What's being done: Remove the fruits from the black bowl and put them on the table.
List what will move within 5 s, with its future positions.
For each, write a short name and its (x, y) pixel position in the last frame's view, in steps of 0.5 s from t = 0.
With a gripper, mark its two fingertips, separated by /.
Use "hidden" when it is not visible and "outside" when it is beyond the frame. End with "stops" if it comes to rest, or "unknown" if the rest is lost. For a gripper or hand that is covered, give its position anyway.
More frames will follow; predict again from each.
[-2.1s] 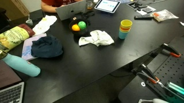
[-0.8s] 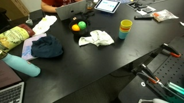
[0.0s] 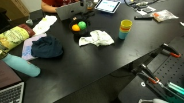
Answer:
green fruit: (82, 25) (82, 25) (82, 25) (82, 25) (82, 25) (82, 26) (82, 26) (85, 19) (87, 13) (93, 18) (100, 22)
gripper: outside/(82, 5) (84, 9)/(80, 14) (84, 16)/(81, 20) (82, 17)/(79, 22) (83, 17)/(80, 22) (84, 23)/(82, 28) (84, 25)/(82, 30) (82, 22)/(81, 27) (88, 11)/(86, 17) (100, 18)/(97, 23) (101, 18)/(96, 24)

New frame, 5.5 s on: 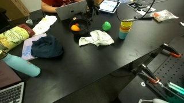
green fruit: (106, 26) (98, 24) (97, 23) (98, 23) (98, 23) (99, 23) (100, 23) (100, 23) hidden (100, 23) (100, 23)
orange fruit: (75, 28) (75, 28) (75, 28) (80, 30) (87, 27) (91, 25) (93, 25) (94, 28) (97, 36) (99, 41) (99, 41)
red strawberry: (77, 25) (77, 25) (77, 25) (77, 28) (81, 29) (85, 28) (86, 27) (87, 30) (90, 38) (93, 42) (93, 42)
black bowl: (79, 27) (79, 27) (79, 27) (80, 29) (84, 28) (88, 26) (89, 26) (90, 29) (94, 35) (97, 39) (97, 39)
white cloth: (97, 39) (97, 39) (97, 39) (97, 39) (97, 39) (97, 39) (98, 39) (99, 41) (104, 47) (109, 51) (109, 51)
gripper: (97, 15)/(92, 21) (93, 16)/(86, 22) (91, 23)/(85, 27) (89, 26)/(88, 27) (92, 24)/(91, 25) (96, 23)/(95, 23) (98, 23)/(97, 24) (98, 24)/(97, 25) (102, 32)/(101, 32) (107, 36)/(104, 38) (109, 27)/(103, 32)

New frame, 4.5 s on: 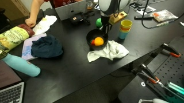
orange fruit: (99, 41) (99, 41) (99, 41) (99, 41) (100, 41) (99, 36) (100, 33) (103, 31) (106, 28) (103, 27) (103, 28)
gripper: (107, 36)/(104, 37) (109, 28)/(103, 32) (105, 24)/(98, 29) (102, 32)/(96, 38) (102, 38)/(97, 45) (100, 37)/(95, 42) (105, 18)/(100, 24) (110, 19)/(104, 24) (108, 26)/(103, 31) (103, 17)/(97, 24) (96, 26)/(90, 33)

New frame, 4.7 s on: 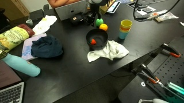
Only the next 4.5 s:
orange fruit: (103, 28) (103, 28) (103, 28) hidden (103, 28) (103, 28) (103, 28) (102, 28) (100, 27) (98, 27)
red strawberry: (93, 42) (93, 42) (93, 42) (93, 42) (93, 42) (97, 32) (100, 23) (103, 21) (104, 25) (106, 28)
gripper: (99, 19)/(93, 26) (97, 30)/(92, 37) (99, 35)/(94, 41) (96, 37)/(93, 44) (94, 39)/(92, 45) (93, 39)/(92, 43) (97, 23)/(95, 27) (107, 18)/(104, 21) (108, 26)/(105, 29) (107, 25)/(102, 29)

